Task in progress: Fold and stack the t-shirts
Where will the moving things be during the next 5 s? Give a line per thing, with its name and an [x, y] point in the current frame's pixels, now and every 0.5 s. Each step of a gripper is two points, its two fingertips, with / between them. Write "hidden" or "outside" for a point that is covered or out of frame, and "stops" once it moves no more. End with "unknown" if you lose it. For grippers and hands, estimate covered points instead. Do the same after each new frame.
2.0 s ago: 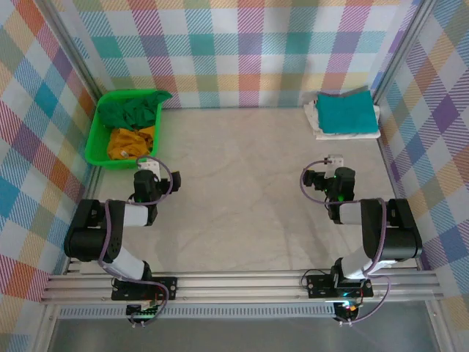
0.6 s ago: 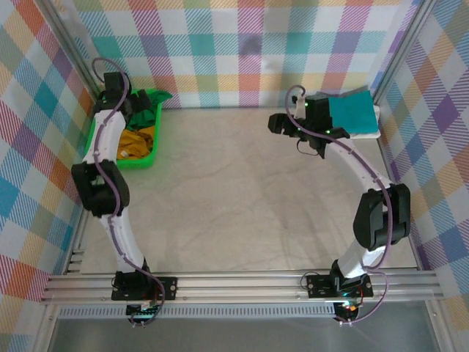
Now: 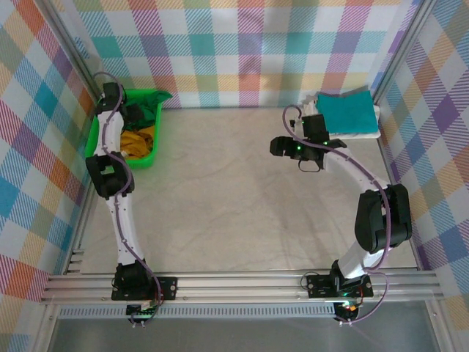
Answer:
green t-shirt: [132, 111] [133, 107] [137, 82] [164, 61] [233, 140] [261, 172] [257, 171] [252, 170] [246, 169] [256, 165] [248, 149]
robot's left gripper: [117, 125]/[135, 116] [129, 114]/[131, 114] [117, 62]/[118, 61] [185, 18]/[187, 18] [220, 128]/[237, 126] [219, 156]/[235, 157] [229, 180]/[239, 180] [231, 176]/[231, 176] [200, 147]/[200, 147] [164, 138]/[165, 138] [151, 117]/[151, 117]
robot's right gripper: [273, 147]/[289, 149] [270, 148]/[286, 150] [269, 148]/[284, 150] [271, 144]/[287, 146] [304, 136]/[324, 142] [283, 154]/[296, 159] [265, 171]/[272, 174] [272, 172]/[273, 172] [292, 150]/[292, 150] [327, 135]/[327, 135] [337, 110]/[337, 110]

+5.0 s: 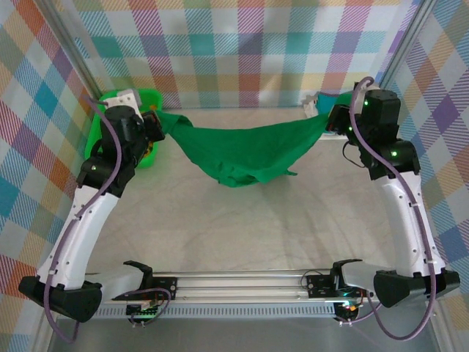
green t-shirt: [248, 148] [248, 144] [250, 157] [249, 181] [249, 185] [244, 184] [226, 182] [216, 182] stops
robot's left gripper: [151, 114]/[151, 114] [168, 72]/[168, 72] [161, 134]/[161, 134] [163, 177]/[173, 173] [232, 131]/[245, 132] [247, 150]/[247, 150] [197, 154]/[198, 154] [193, 159]/[194, 159] [186, 160]/[189, 159] [181, 148]/[189, 144] [186, 163]/[192, 161]
robot's right gripper: [336, 109]/[337, 109] [331, 75]/[331, 75] [332, 122]/[333, 123] [313, 164]/[322, 170] [301, 159]/[310, 165] [306, 171]/[316, 177] [306, 172]/[319, 180] [299, 150]/[312, 158] [300, 151]/[303, 153] [300, 146]/[301, 147] [299, 141]/[299, 141]

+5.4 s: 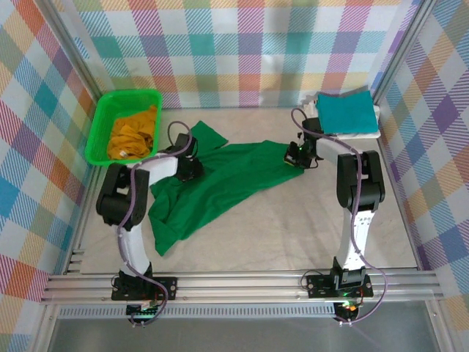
green t-shirt: [214, 182] [214, 168] [214, 163] [216, 163] [218, 163] [221, 173] [220, 175] [221, 173] stops
robot's left gripper: [193, 174]/[199, 172] [200, 145]/[207, 142] [228, 171]/[241, 177] [228, 178]/[239, 186] [236, 175]/[236, 176] [237, 139]/[242, 141] [207, 167]/[219, 170] [195, 209]/[205, 208] [186, 210]/[196, 209] stops
robot's right gripper: [287, 160]/[287, 161] [284, 151]/[288, 154] [289, 160]/[296, 163] [289, 152]/[298, 156] [291, 153]/[300, 157] [289, 157]/[298, 161] [266, 179]/[273, 181] [274, 177]/[278, 179] [296, 157]/[299, 160] [281, 160]/[287, 164] [246, 188]/[251, 191]

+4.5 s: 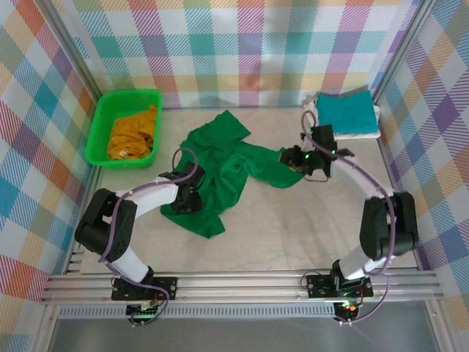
green t-shirt: [222, 170] [222, 170] [222, 170] [222, 170] [222, 170] [224, 173] [229, 180] [234, 194] [234, 194] [231, 193] [225, 194]
robot's left gripper: [184, 209]/[194, 207] [183, 209]/[193, 207] [180, 209]/[190, 207] [179, 207]/[189, 206] [179, 208]/[189, 206] [176, 209]/[186, 207] [176, 206]/[186, 205] [171, 210]/[181, 208] [187, 196]/[189, 195] [176, 197]/[176, 197] [172, 183]/[173, 183]
robot's right gripper: [280, 161]/[286, 164] [246, 187]/[251, 190] [238, 174]/[241, 175] [245, 172]/[245, 172] [239, 177]/[239, 177] [244, 192]/[244, 192] [257, 221]/[257, 221] [274, 235]/[279, 236] [290, 178]/[290, 179] [297, 165]/[298, 165] [290, 146]/[290, 146]

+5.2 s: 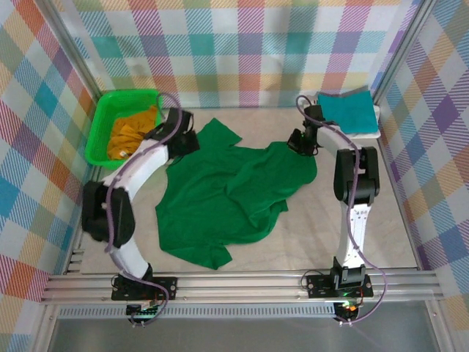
green t-shirt: [223, 194] [223, 194] [221, 190] [220, 187] [220, 187] [220, 187] [220, 187] [221, 187] [227, 188] [233, 190] [235, 190]
robot's left gripper: [189, 146]/[190, 146] [214, 143]/[214, 142] [198, 136]/[198, 136] [193, 124]/[193, 124] [198, 126]/[199, 125] [188, 200]/[188, 200] [188, 201]/[189, 201] [187, 201]/[187, 201] [180, 200]/[180, 200] [175, 199]/[175, 199] [184, 177]/[184, 177]
robot's right gripper: [292, 148]/[292, 148] [298, 148]/[299, 149] [303, 147]/[308, 150] [298, 148]/[304, 152] [296, 169]/[301, 174] [283, 204]/[286, 207] [280, 200]/[283, 203] [281, 201]/[281, 201] [303, 212]/[303, 212] [328, 232]/[331, 235] [308, 177]/[309, 177]

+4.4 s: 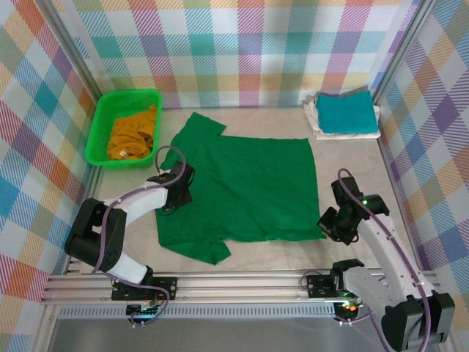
green t-shirt: [233, 190] [234, 190] [235, 190] [237, 191] [236, 179] [235, 178] [235, 178] [235, 175] [238, 165] stops
robot's left gripper: [176, 200]/[176, 200] [181, 184]/[181, 184] [198, 151]/[198, 151] [196, 145]/[196, 145] [195, 133]/[196, 133] [176, 134]/[182, 131] [177, 197]/[178, 197] [187, 179]/[187, 179] [188, 163]/[190, 162] [167, 206]/[182, 197] [176, 210]/[189, 202]
robot's right gripper: [326, 232]/[327, 233] [315, 187]/[315, 187] [295, 151]/[295, 151] [289, 137]/[289, 137] [284, 124]/[285, 124] [295, 114]/[296, 114] [290, 180]/[291, 180] [287, 166]/[288, 166] [287, 149]/[288, 150] [278, 161]/[286, 162] [274, 166]/[283, 167]

